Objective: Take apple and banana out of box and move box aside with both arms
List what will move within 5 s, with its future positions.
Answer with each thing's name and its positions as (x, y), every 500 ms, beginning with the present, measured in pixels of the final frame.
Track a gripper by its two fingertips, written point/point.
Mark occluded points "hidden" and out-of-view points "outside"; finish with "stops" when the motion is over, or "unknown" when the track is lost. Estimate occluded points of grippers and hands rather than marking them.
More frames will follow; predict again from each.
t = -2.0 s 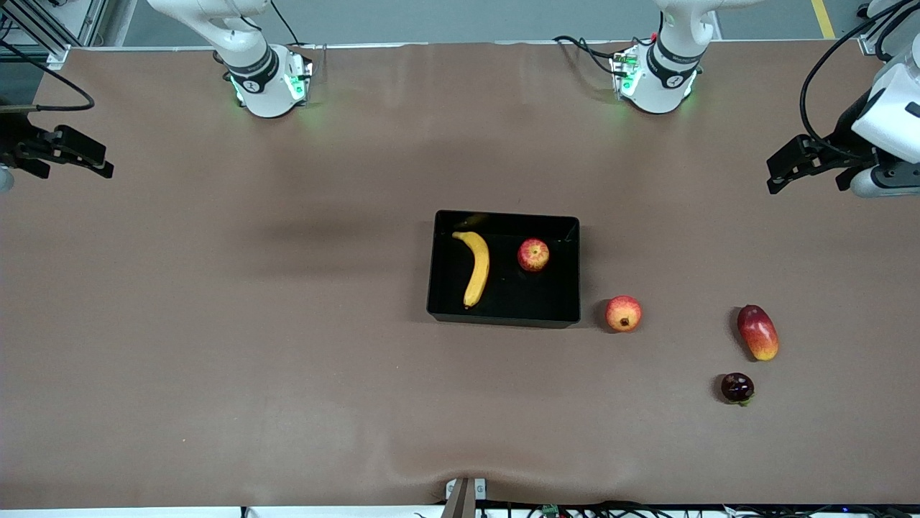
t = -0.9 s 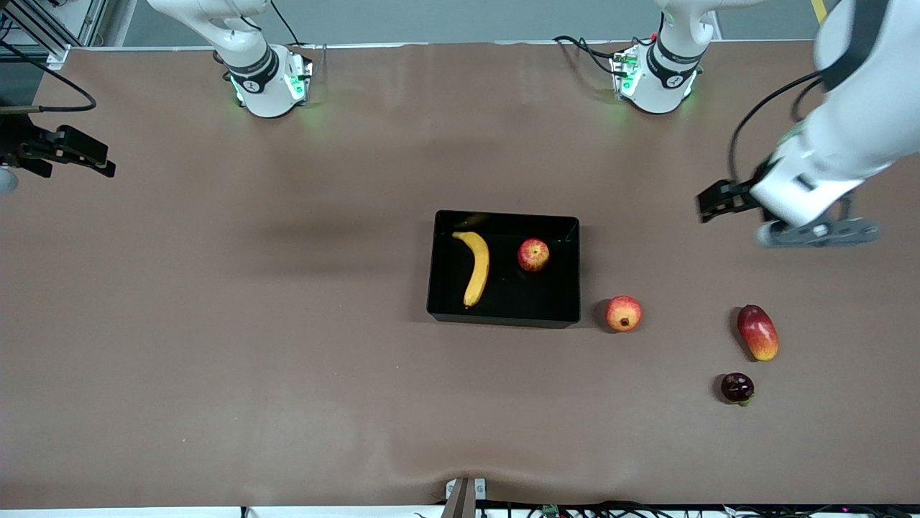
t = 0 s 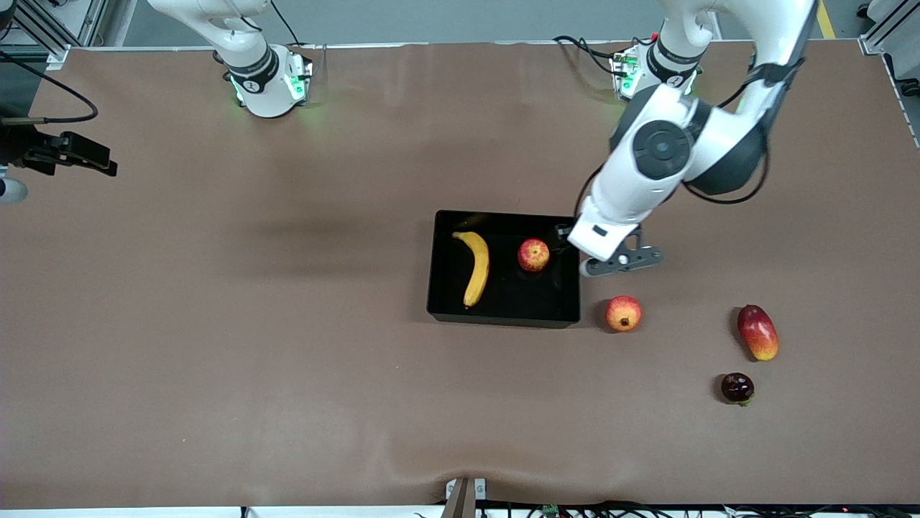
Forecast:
red apple: (533, 255) (533, 255) hidden hidden hidden hidden hidden (634, 281) (705, 295) (714, 299) (710, 301)
robot's left gripper: (559, 249)/(602, 241) (523, 260)/(562, 248) (517, 263)/(553, 251) (517, 261)/(552, 250) (520, 260)/(546, 252) (516, 267)/(544, 259) (540, 270)/(571, 259) (624, 287)/(657, 276) (690, 301)/(721, 291) (702, 305)/(731, 297) (697, 305)/(725, 299)
robot's right gripper: (56, 169)/(113, 170) (29, 160)/(83, 166) (24, 174)/(78, 187) (19, 179)/(73, 191) (33, 195)/(87, 210) (61, 208)/(115, 225) (83, 217)/(137, 233) (112, 227)/(165, 240) (123, 236)/(176, 248) (137, 242)/(189, 254) (158, 253)/(210, 263)

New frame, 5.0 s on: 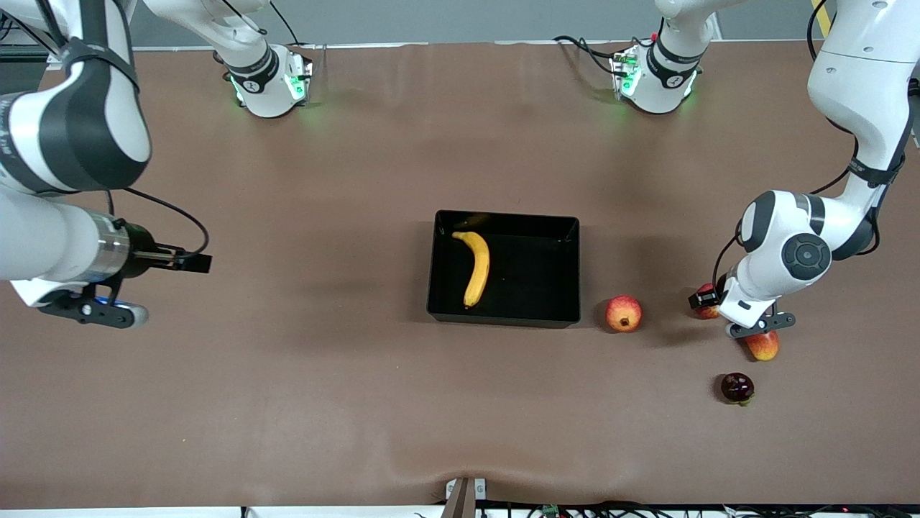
yellow banana: (476, 268) (476, 268) (476, 268) (476, 268) (476, 268) (476, 268) (476, 268) (485, 273) (506, 286) (528, 299) (575, 317)
robot's left gripper: (697, 305)/(725, 299) (700, 312)/(738, 303) (662, 304)/(705, 297) (566, 281)/(608, 275) (486, 271)/(527, 265) (461, 269)/(499, 263) (460, 274)/(495, 268) (468, 276)/(483, 274) (462, 285)/(477, 283) (495, 299)/(513, 295) (575, 323)/(594, 320)
robot's right gripper: (157, 253)/(209, 263) (194, 265)/(245, 273) (204, 266)/(254, 272) (218, 259)/(269, 264) (235, 253)/(285, 255) (240, 256)/(290, 258) (246, 261)/(296, 263) (255, 273)/(304, 273) (270, 288)/(316, 287) (298, 287)/(341, 285) (321, 290)/(364, 285)

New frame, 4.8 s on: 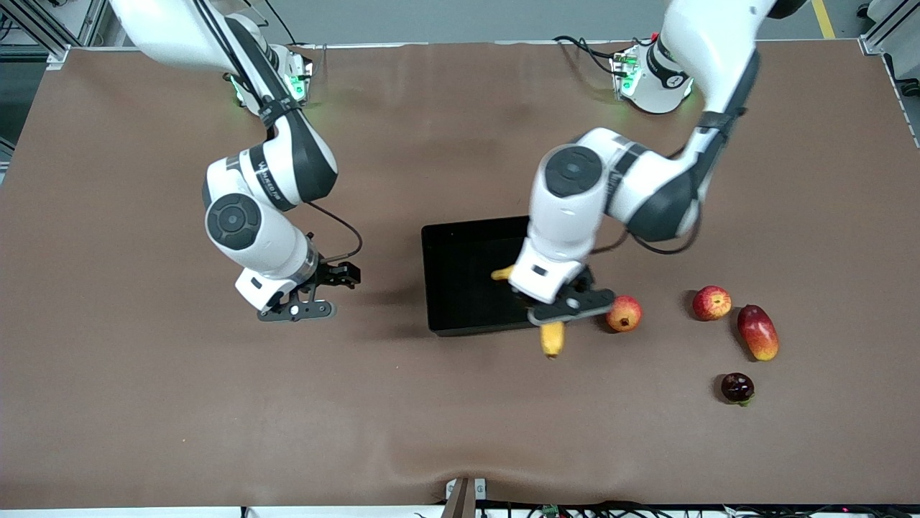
yellow banana: (539, 307) (617, 329) (669, 335) stops
black rectangular box: (500, 273) (500, 273) (500, 273) (500, 273) (500, 273) (500, 273) (502, 273) (503, 271) (467, 287) (384, 317) (273, 322)
robot's left gripper: (538, 311)/(556, 307) (617, 335)/(636, 334) (667, 340)/(686, 343) (672, 340)/(689, 343) (667, 337)/(688, 342) (675, 345)/(720, 354) (715, 324)/(769, 330) (754, 286)/(815, 288) (775, 207)/(842, 206) (764, 185)/(830, 185) (765, 178)/(830, 178)
robot's right gripper: (308, 288)/(351, 284) (332, 299)/(374, 292) (366, 292)/(405, 281) (380, 292)/(419, 280) (402, 282)/(441, 271) (411, 279)/(448, 269) (421, 275)/(444, 270) (431, 274)/(433, 273) (405, 286)/(407, 285) (310, 311)/(311, 311) (199, 315)/(200, 315)

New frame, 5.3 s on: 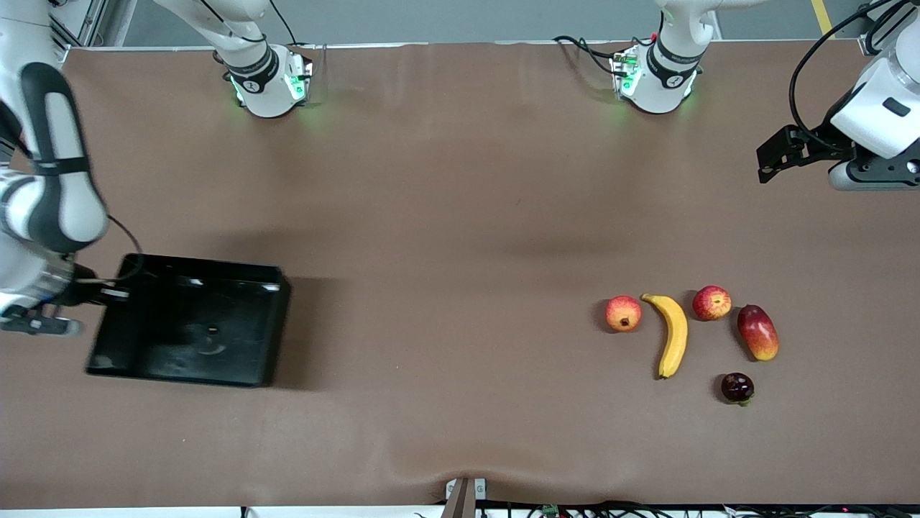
robot's right gripper: (127, 305)/(129, 305) (128, 302)/(129, 302) (131, 312)/(132, 312) (135, 310)/(136, 310) (128, 311)/(145, 311) (106, 328)/(142, 327) (114, 320)/(153, 320) (131, 273)/(177, 275) (69, 209)/(120, 212) (60, 175)/(113, 180) (39, 173)/(97, 180)

